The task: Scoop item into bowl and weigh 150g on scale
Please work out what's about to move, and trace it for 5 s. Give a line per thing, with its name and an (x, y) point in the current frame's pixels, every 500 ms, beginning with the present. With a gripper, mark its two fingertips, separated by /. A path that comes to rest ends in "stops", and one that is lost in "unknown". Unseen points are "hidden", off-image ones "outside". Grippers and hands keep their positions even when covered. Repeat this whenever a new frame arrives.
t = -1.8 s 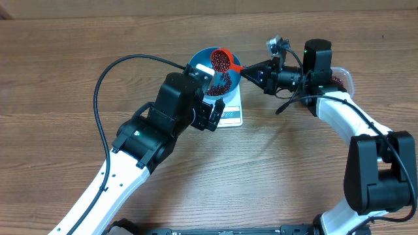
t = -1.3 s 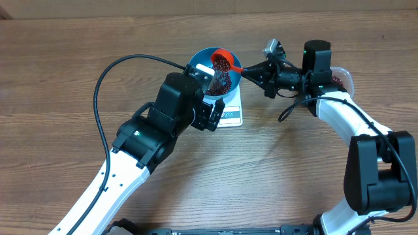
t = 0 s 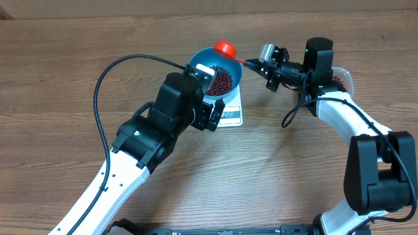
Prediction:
red measuring scoop: (230, 53) (237, 50) (285, 46) (317, 63) (330, 77) (329, 82) (334, 81) (335, 81) (332, 82) (324, 85) (319, 87)
robot's right gripper: (249, 62)/(249, 62) (258, 60)/(258, 60) (301, 62)/(301, 62) (323, 78)/(323, 78) (334, 90)/(334, 90) (333, 96)/(333, 96) (335, 91)/(335, 91) (341, 92)/(341, 92) (336, 98)/(337, 98) (324, 101)/(324, 101) (317, 101)/(317, 101)

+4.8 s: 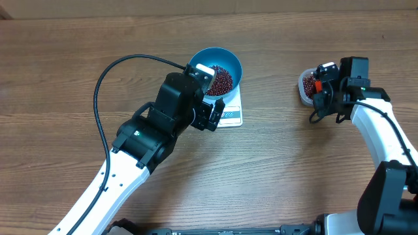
red measuring scoop: (320, 87) (318, 86) (321, 90) (321, 91) (319, 90) (318, 88) (320, 88) (326, 88) (328, 86) (324, 85) (309, 83)
robot's right gripper: (320, 101)/(320, 101) (316, 99)/(316, 99) (320, 99)/(320, 99) (323, 100)/(323, 100) (317, 101)/(317, 101) (320, 99)/(320, 99) (325, 99)/(325, 99) (335, 99)/(335, 99) (336, 99)/(336, 99) (333, 98)/(333, 98) (324, 97)/(324, 97)

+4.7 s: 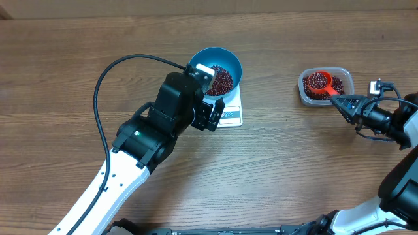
red measuring scoop: (323, 84) (300, 82) (276, 80) (254, 77) (239, 71) (235, 65) (234, 63) (227, 66) (225, 66) (227, 60) (240, 53)
robot's right gripper: (332, 98)/(332, 98) (308, 97)/(308, 97) (282, 98)/(282, 98) (268, 89)/(268, 89) (251, 82)/(251, 82) (249, 76)/(249, 76) (247, 76)/(247, 76) (243, 77)/(243, 77) (244, 75)/(244, 75) (244, 71)/(244, 71) (256, 65)/(256, 65)

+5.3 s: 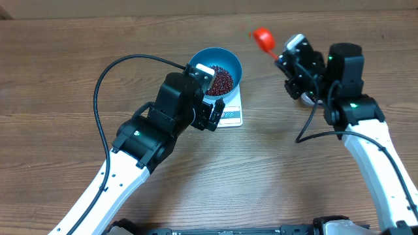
red measuring scoop: (266, 42) (331, 63) (338, 83) (330, 85) (329, 84) (324, 87) (317, 89) (315, 89) (318, 89) (320, 86) (322, 84)
robot's right gripper: (282, 63)/(282, 63) (335, 84)/(335, 84) (338, 99)/(338, 99) (330, 100)/(330, 100) (329, 99)/(330, 99) (324, 104)/(325, 104) (315, 103)/(316, 103) (315, 103)/(315, 103) (322, 100)/(322, 100) (325, 102)/(325, 102) (335, 100)/(335, 100)

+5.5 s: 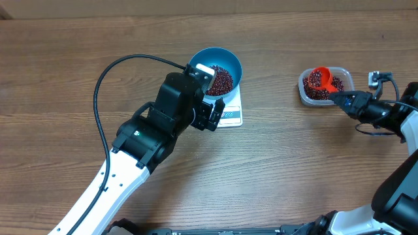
red measuring scoop: (323, 81) (294, 81) (266, 76) (246, 67) (231, 62) (227, 61) (226, 61) (226, 61) (227, 60) (230, 58) (236, 50)
robot's right gripper: (331, 95)/(331, 95) (312, 93)/(312, 93) (277, 93)/(277, 93) (263, 76)/(263, 76) (244, 74)/(244, 74) (243, 73)/(243, 73) (243, 73)/(243, 73) (243, 73)/(243, 73) (243, 73)/(243, 73) (248, 70)/(248, 70) (250, 68)/(250, 68)

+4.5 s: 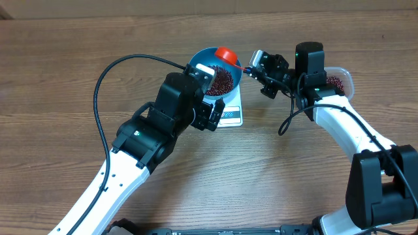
red measuring scoop: (230, 58) (236, 49) (280, 45) (319, 66) (326, 82) (324, 86) (322, 87) (319, 88) (323, 88) (325, 81) (313, 74)
robot's right gripper: (248, 69)/(248, 69) (251, 67)/(251, 67) (291, 57)/(291, 57) (333, 86)/(334, 86) (326, 104)/(326, 104) (328, 100)/(328, 100) (321, 104)/(321, 104) (317, 103)/(317, 103) (329, 100)/(329, 100) (333, 95)/(333, 95) (321, 90)/(321, 90)

